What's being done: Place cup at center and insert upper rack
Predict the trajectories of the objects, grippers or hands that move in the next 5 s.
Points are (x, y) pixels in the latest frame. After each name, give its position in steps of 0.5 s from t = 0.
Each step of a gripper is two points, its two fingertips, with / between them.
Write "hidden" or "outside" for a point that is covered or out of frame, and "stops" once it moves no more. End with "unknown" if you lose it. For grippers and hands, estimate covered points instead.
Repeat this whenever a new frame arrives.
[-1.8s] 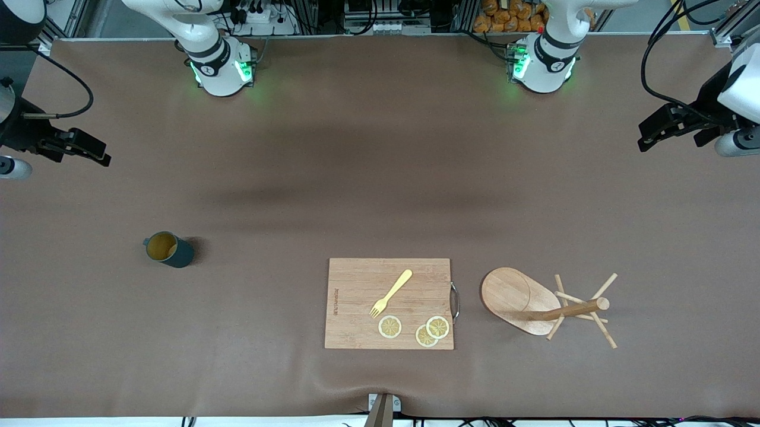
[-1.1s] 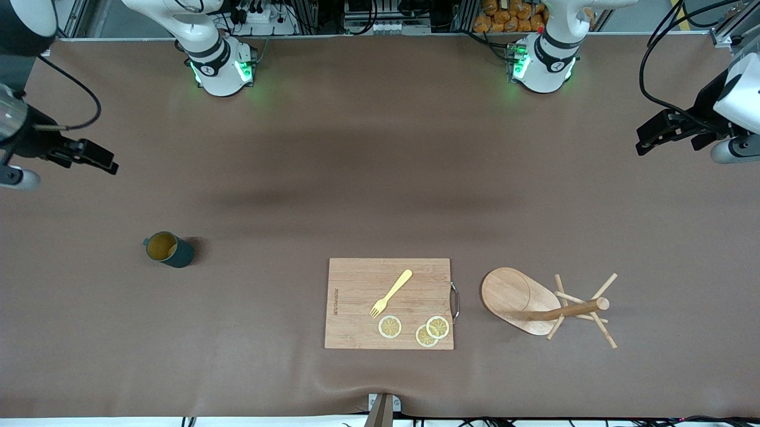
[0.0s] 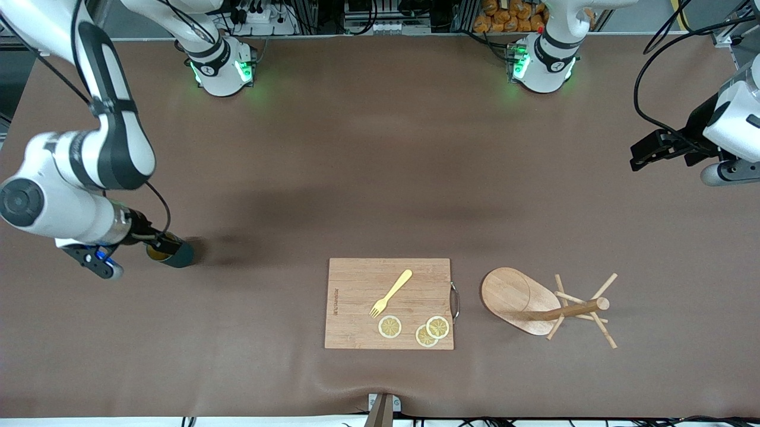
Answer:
dark teal cup: (170, 249) (170, 249) (171, 249) (192, 240) (230, 223) (270, 205) (327, 181) (345, 176) (347, 177) (352, 176) (358, 175)
robot's left gripper: (634, 167)/(684, 162) (635, 168)/(684, 163) (635, 170)/(685, 165) (633, 170)/(683, 165) (631, 169)/(681, 165) (634, 170)/(683, 165) (632, 171)/(682, 166) (632, 172)/(681, 167) (627, 178)/(675, 173) (621, 178)/(669, 174) (587, 174)/(635, 167)
robot's right gripper: (150, 226)/(178, 245) (164, 247)/(189, 265) (167, 250)/(183, 262) (177, 255)/(178, 256) (199, 245)/(200, 246) (277, 213)/(278, 215) (338, 184)/(339, 185) (351, 182)/(352, 183) (352, 186)/(353, 187) (358, 184)/(359, 185) (366, 181)/(366, 182)

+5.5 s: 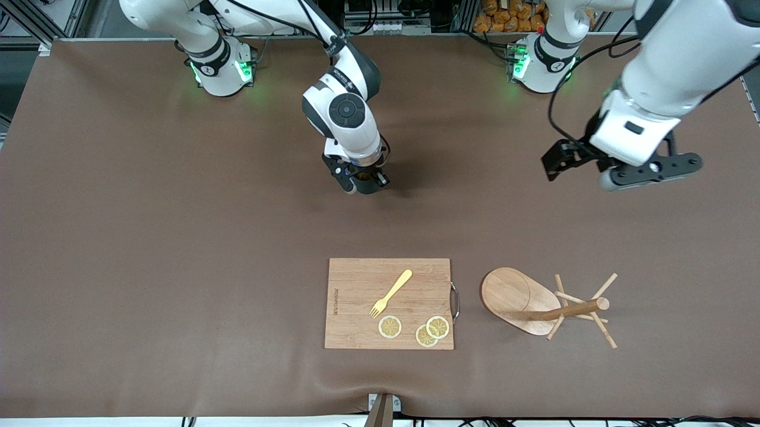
robot's left gripper: (551, 176)/(597, 168) (513, 170)/(557, 159) (469, 159)/(513, 146) (400, 145)/(438, 128) (345, 149)/(377, 132) (327, 158)/(356, 143) (333, 158)/(358, 142) (343, 170)/(361, 154) (346, 176)/(360, 163) (349, 174)/(353, 169) (340, 174)/(345, 170)
robot's right gripper: (374, 174)/(379, 180) (370, 167)/(384, 186) (331, 167)/(353, 191) (231, 187)/(260, 206) (143, 174)/(178, 183) (100, 161)/(140, 168) (96, 161)/(136, 168) (88, 161)/(128, 169) (104, 165)/(144, 172) (108, 168)/(149, 175) (106, 170)/(146, 178)

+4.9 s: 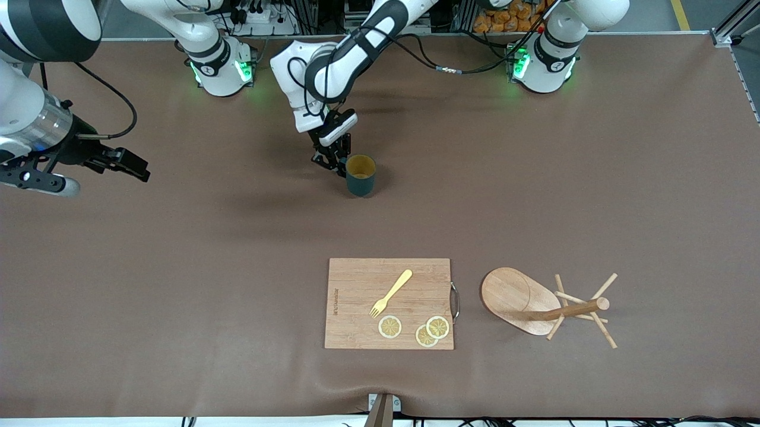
dark teal cup: (360, 176) (374, 190) (389, 204) (432, 224) (476, 244) (495, 252) (513, 256) (523, 264) (528, 274) (533, 282) (545, 290)
robot's left gripper: (342, 173)/(347, 169) (343, 183)/(347, 178) (359, 195)/(364, 188) (395, 214)/(398, 207) (463, 243)/(465, 234) (484, 247)/(486, 238) (509, 253)/(510, 244) (518, 255)/(518, 245) (534, 273)/(532, 262) (540, 283)/(538, 273) (548, 289)/(545, 279)

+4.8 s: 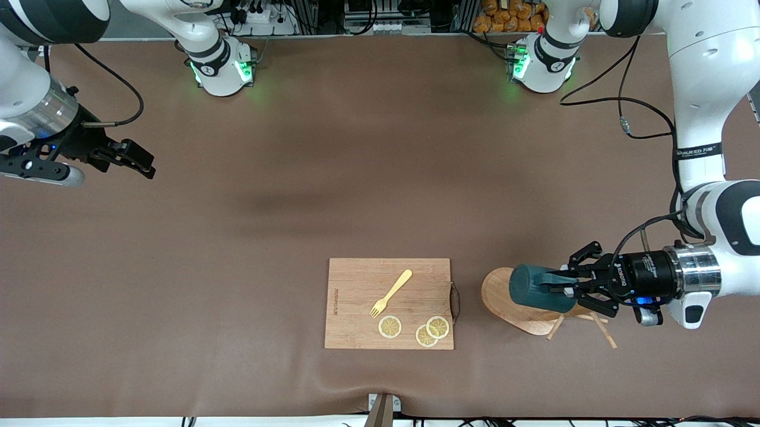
dark teal cup: (541, 288) (551, 294) stops
robot's left gripper: (548, 288)/(546, 277) (560, 293)/(558, 283) (565, 295)/(563, 286) (571, 297)/(568, 287) (566, 297)/(563, 288) (573, 299)/(569, 290) (579, 311)/(566, 280) (600, 311)/(582, 269) (627, 298)/(606, 255) (595, 261)/(592, 228) (548, 238)/(571, 214)

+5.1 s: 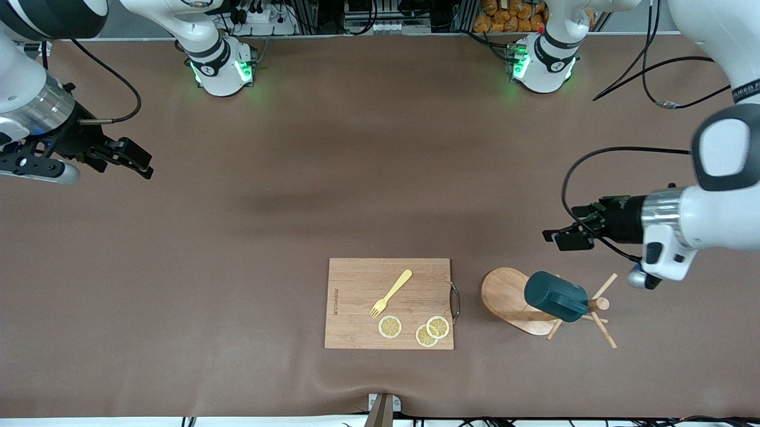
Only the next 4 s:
robot's left gripper: (546, 236)/(572, 213) (576, 229)/(617, 216) (593, 226)/(637, 213) (601, 206)/(648, 194) (604, 187)/(648, 177) (628, 177)/(674, 169) (633, 172)/(679, 164) (641, 169)/(689, 161) (642, 167)/(690, 160)

